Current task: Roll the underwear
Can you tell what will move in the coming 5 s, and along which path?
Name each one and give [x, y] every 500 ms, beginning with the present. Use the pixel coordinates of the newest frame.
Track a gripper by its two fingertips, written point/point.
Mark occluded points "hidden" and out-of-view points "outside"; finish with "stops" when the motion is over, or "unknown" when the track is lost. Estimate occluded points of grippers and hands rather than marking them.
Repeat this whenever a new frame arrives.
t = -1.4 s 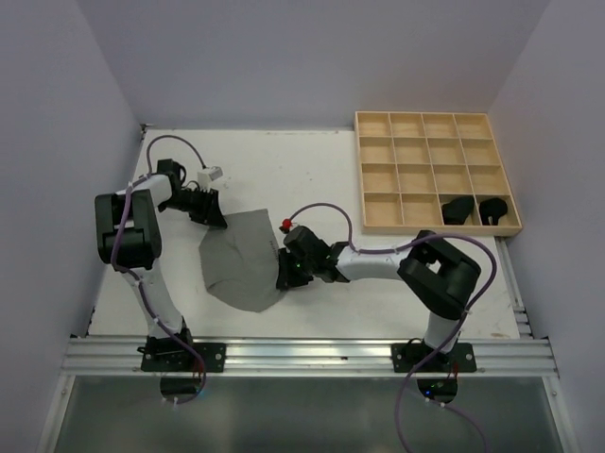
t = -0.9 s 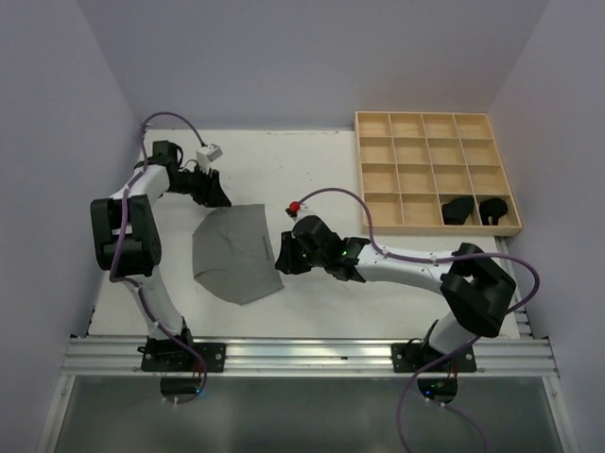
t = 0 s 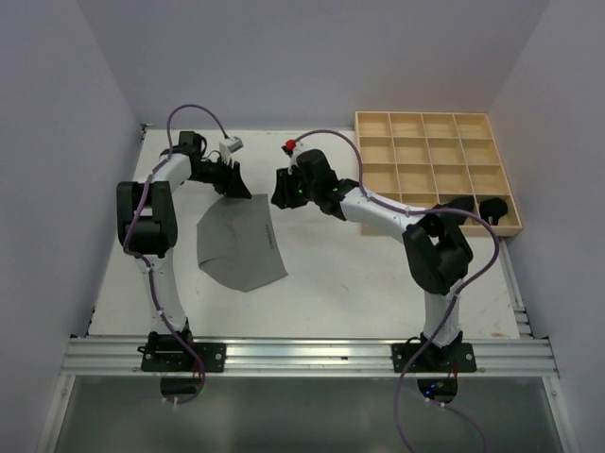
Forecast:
robot's left gripper: [246, 192]/[251, 196] [233, 182]/[239, 189] [232, 196]/[237, 202] [212, 196]/[218, 201] [224, 199]/[229, 203] [237, 196]/[240, 198] [212, 198]/[217, 203] [223, 232]/[224, 233] [222, 232]/[223, 232] [211, 194]/[214, 201] [240, 176]/[244, 185]
robot's right gripper: [273, 201]/[281, 198] [265, 177]/[275, 174] [268, 195]/[279, 192] [259, 194]/[269, 185] [261, 198]/[264, 195] [282, 207]/[282, 207] [284, 206]/[293, 198] [278, 198]/[287, 191] [280, 202]/[289, 195] [292, 196]/[301, 189] [295, 198]/[304, 192]

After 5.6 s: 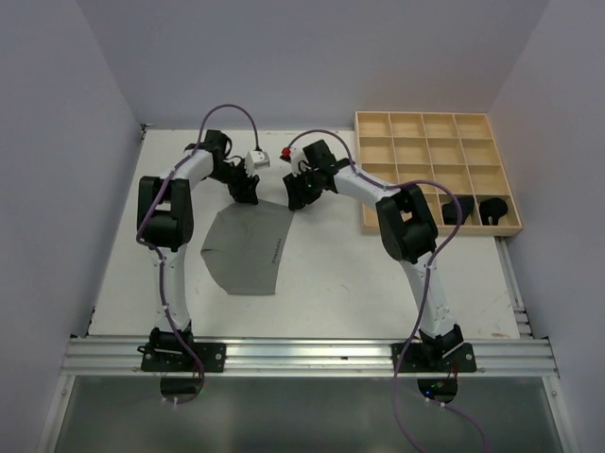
grey underwear: [248, 246] [248, 246] [250, 240] [253, 232] [254, 227] [253, 227] [250, 231] [246, 236] stops
robot's left gripper: [255, 193]/[258, 202] [256, 198]/[256, 198] [256, 190]/[256, 190] [245, 176]/[245, 176] [245, 207]/[245, 207] stops
robot's right gripper: [290, 208]/[298, 203] [290, 206]/[290, 206] [293, 194]/[293, 194] [293, 190]/[294, 190] [277, 174]/[284, 170] [268, 184]/[279, 178] [260, 196]/[265, 193] [274, 216]/[282, 212] [269, 193]/[279, 187] [273, 209]/[282, 203] [277, 213]/[277, 213]

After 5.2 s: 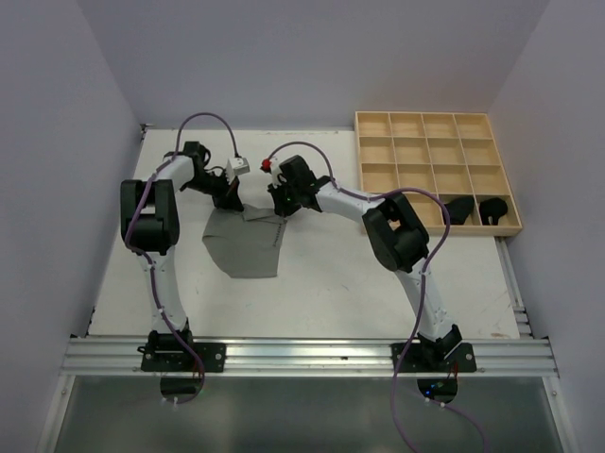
grey underwear: [246, 240] [248, 236] [250, 240] [251, 248] [251, 255] [251, 261] [250, 267] stops
robot's left gripper: [244, 208]/[244, 208] [241, 191]/[241, 191] [236, 211]/[236, 211] [234, 233]/[234, 233] [231, 244]/[231, 244] [230, 260]/[230, 260] [229, 264]/[229, 264] [227, 272]/[227, 272] [214, 260]/[217, 272] [225, 223]/[229, 231] [230, 232]/[233, 235]
robot's right gripper: [277, 212]/[277, 212] [278, 189]/[278, 189] [279, 214]/[279, 214] [276, 231]/[276, 231] [274, 247]/[274, 247] [276, 259]/[276, 259] [274, 270]/[274, 270] [270, 285]/[270, 285] [281, 279]/[283, 276] [280, 261]/[283, 259] [281, 261]/[284, 259]

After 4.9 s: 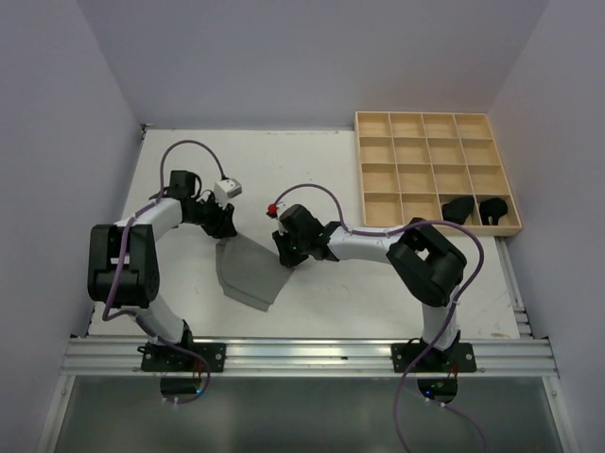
grey underwear: [252, 271] [246, 268] [248, 256] [251, 248] [251, 248] [251, 248] [251, 248] [251, 249] [251, 250] [251, 254] [251, 256]
robot's left gripper: [232, 228]/[236, 233] [218, 237]/[222, 240] [212, 219]/[218, 229] [237, 251]/[241, 261] [255, 257]/[258, 266] [262, 256]/[264, 264] [263, 259]/[264, 264] [263, 263]/[263, 263] [261, 262]/[261, 262] [260, 266]/[260, 268] [259, 267]/[260, 270]
robot's right gripper: [281, 261]/[284, 259] [279, 259]/[281, 258] [268, 232]/[270, 231] [288, 217]/[291, 216] [288, 257]/[288, 257] [283, 266]/[283, 266] [284, 269]/[284, 269] [283, 269]/[283, 269] [283, 270]/[283, 270] [287, 277]/[287, 278] [292, 279]/[292, 279]

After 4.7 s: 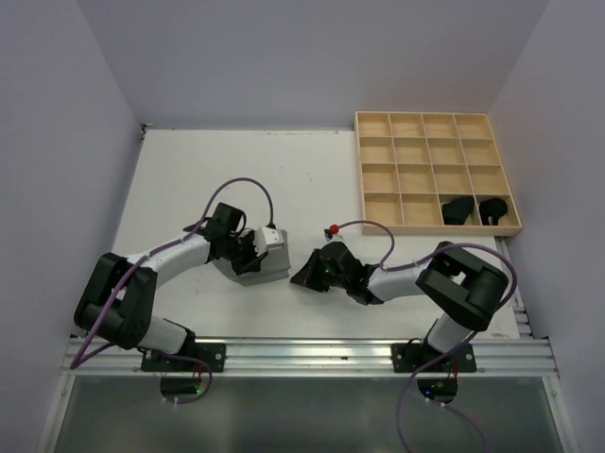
grey underwear: [251, 256] [251, 257] [251, 257] [251, 260] [251, 262] [251, 262] [251, 263] [249, 267] [248, 268] [247, 264] [247, 259]
robot's left gripper: [259, 267]/[260, 268] [258, 271]/[259, 273] [258, 272]/[258, 272] [256, 275]/[256, 275] [254, 281]/[254, 282] [250, 280]/[250, 289] [248, 286]/[248, 287] [242, 298]/[242, 298] [253, 272]/[253, 272] [252, 257]/[252, 257] [252, 248]/[252, 248]
robot's right gripper: [291, 279]/[291, 279] [293, 279]/[293, 279] [294, 280]/[294, 280] [294, 280]/[294, 280] [293, 275]/[293, 275] [287, 263]/[287, 263] [295, 253]/[296, 254] [284, 233]/[284, 233] [275, 235]/[275, 235] [272, 243]/[272, 243] [271, 244]/[271, 244]

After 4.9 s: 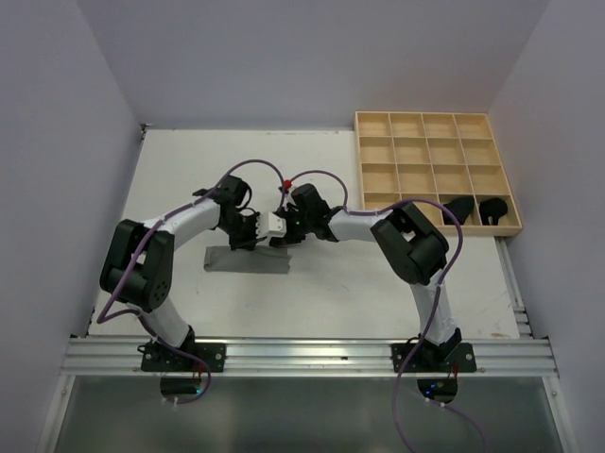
grey underwear: [247, 260] [246, 258] [246, 259] [246, 269] [251, 269] [256, 265] [257, 263] [263, 251] [269, 245] [268, 250] [268, 251]
robot's left gripper: [253, 248]/[253, 248] [248, 246]/[248, 246] [238, 228]/[240, 237] [204, 273]/[205, 276] [225, 252]/[226, 254] [248, 221]/[252, 228] [183, 174]/[201, 199] [205, 230]/[210, 253] [242, 269]/[238, 286] [253, 274]/[249, 281] [253, 280]/[253, 280]
robot's right gripper: [271, 244]/[271, 244] [271, 244]/[271, 244] [271, 245]/[271, 245] [275, 268]/[275, 268] [278, 285]/[279, 285] [289, 269]/[289, 269] [246, 276]/[246, 275] [253, 272]/[253, 272] [262, 266]/[262, 266] [259, 271]/[260, 271] [260, 273]/[260, 273]

